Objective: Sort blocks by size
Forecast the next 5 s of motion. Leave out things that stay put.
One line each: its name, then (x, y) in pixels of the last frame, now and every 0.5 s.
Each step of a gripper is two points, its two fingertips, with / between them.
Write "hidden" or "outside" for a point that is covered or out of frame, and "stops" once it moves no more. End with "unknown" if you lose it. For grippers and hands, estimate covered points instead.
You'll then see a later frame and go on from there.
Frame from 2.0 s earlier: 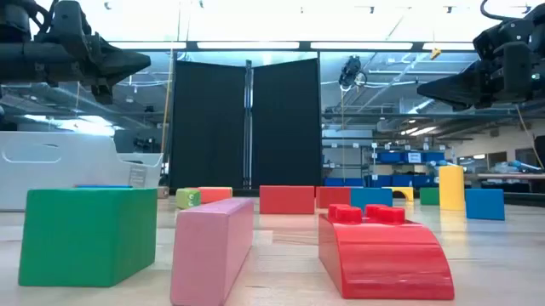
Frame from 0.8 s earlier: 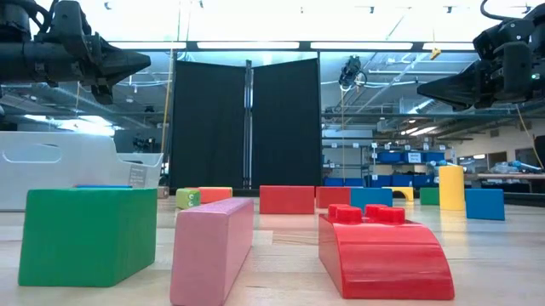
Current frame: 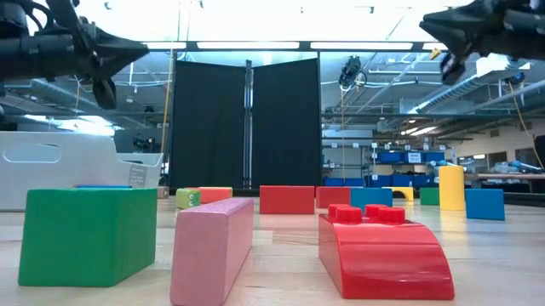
small dark green block: (430, 196) (430, 196) (430, 196) (430, 196) (430, 196) (430, 196) (426, 193) (391, 164) (266, 94) (157, 80) hidden
robot's left gripper: (150, 53)/(149, 50) (159, 76)/(158, 73) (164, 65)/(163, 62) (163, 60)/(163, 58) (161, 46)/(160, 43) (161, 43)/(160, 39) (161, 46)/(160, 43) (162, 54)/(161, 51) (162, 49)/(162, 46) outside outside
robot's right gripper: (420, 16)/(416, 23) (414, 118)/(414, 119) (419, 165)/(434, 164) (410, 193)/(443, 189) (416, 205)/(438, 202) (418, 206)/(439, 204) (418, 204)/(436, 202) (378, 173)/(394, 176) (246, 85)/(257, 98) (112, 80)/(129, 95) (89, 102)/(121, 120)

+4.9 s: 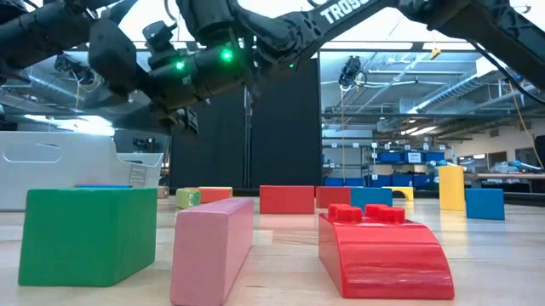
robot's left gripper: outside outside (168, 72)/(168, 68) (186, 85)/(189, 80) (230, 117)/(233, 114) (270, 123)/(273, 122) (231, 139)/(233, 138) (212, 153)/(214, 153) (205, 149)/(206, 149) (216, 179)/(215, 181) (215, 202)/(213, 207)
robot's right gripper: (84, 103)/(114, 122) (156, 87)/(181, 98) (298, 59)/(314, 68) (356, 46)/(369, 56) (352, 46)/(363, 55) (361, 25)/(368, 35) (385, 29)/(390, 39) stops

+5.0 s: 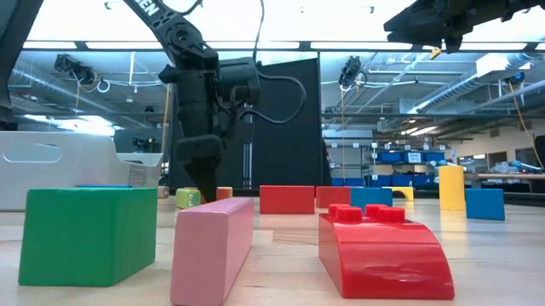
flat orange-red block: (208, 196) (208, 200) (248, 171) (288, 143) (361, 94) (496, 55) hidden hidden hidden hidden hidden
robot's left gripper: (215, 202)/(213, 207) (214, 208)/(214, 210) (232, 190)/(232, 192) (295, 146)/(297, 144) (374, 78)/(379, 70) (519, 31)/(537, 10) outside outside outside (484, 38)/(517, 4) (259, 30)/(263, 10)
robot's right gripper: (383, 29)/(387, 39) (383, 29)/(387, 39) (383, 29)/(387, 38) outside/(389, 10) outside outside outside outside outside outside outside

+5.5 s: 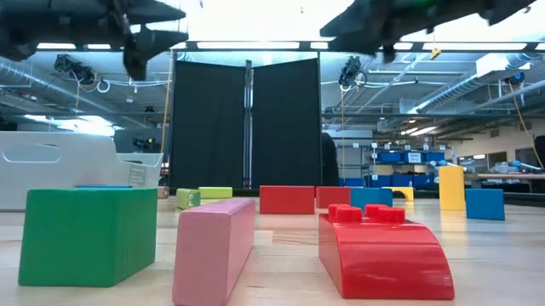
robot's left gripper: (188, 38)/(185, 18) (182, 66)/(181, 48) (181, 71)/(180, 54) (181, 68)/(179, 50) (179, 63)/(176, 45) (179, 61)/(175, 42) (172, 43)/(166, 22) (167, 43)/(161, 23) (166, 45)/(160, 25) (166, 55)/(161, 36) (169, 66)/(165, 49)
robot's right gripper: (315, 38)/(323, 50) (244, 81)/(257, 91) (183, 85)/(202, 94) (158, 126)/(182, 133) (178, 150)/(203, 153) (171, 143)/(202, 147) (172, 138)/(203, 142) (165, 162)/(197, 162) (168, 170)/(201, 170) (152, 107)/(184, 115) (158, 68)/(184, 77)

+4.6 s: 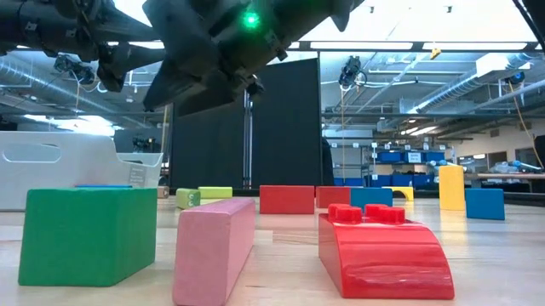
blue block: (104, 203) (104, 203) (104, 203) (104, 203) (104, 203) (104, 203) (106, 203) (99, 187) (86, 160) (77, 134) (85, 116)
robot's left gripper: (166, 55)/(161, 36) (171, 65)/(167, 47) (177, 76)/(174, 60) (198, 66)/(197, 52) (188, 45)/(184, 27) (172, 32)/(166, 13) (170, 31)/(164, 13) (171, 32)/(166, 14) (171, 32)/(166, 15) (167, 12)/outside outside
robot's right gripper: (144, 105)/(174, 113) (172, 58)/(196, 65) (249, 79)/(266, 83) (271, 61)/(287, 74) (144, 74)/(173, 95) (50, 171)/(97, 173) (99, 213)/(130, 205) (102, 214)/(126, 206) (102, 224)/(116, 218) (59, 108)/(78, 112) (75, 122)/(100, 128)

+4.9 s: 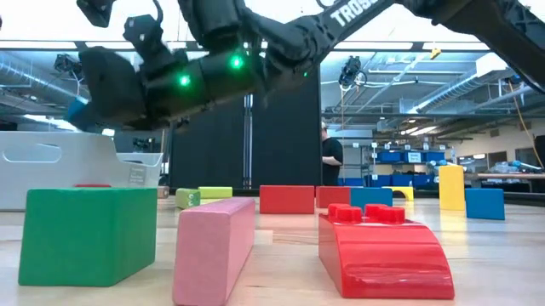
light green lettered block: (188, 199) (188, 199) (188, 199) (188, 199) (189, 199) (189, 199) (294, 141) (399, 83) hidden hidden hidden
robot's left gripper: outside outside (155, 32)/(154, 17) (202, 113)/(199, 110) (201, 176)/(179, 182) (197, 208)/(177, 216) (226, 189)/(222, 192) (395, 74)/(398, 68) outside outside outside
robot's right gripper: (75, 121)/(94, 125) (94, 91)/(126, 103) (254, 26)/(268, 40) outside/(354, 1) outside/(356, 1) outside outside outside stops

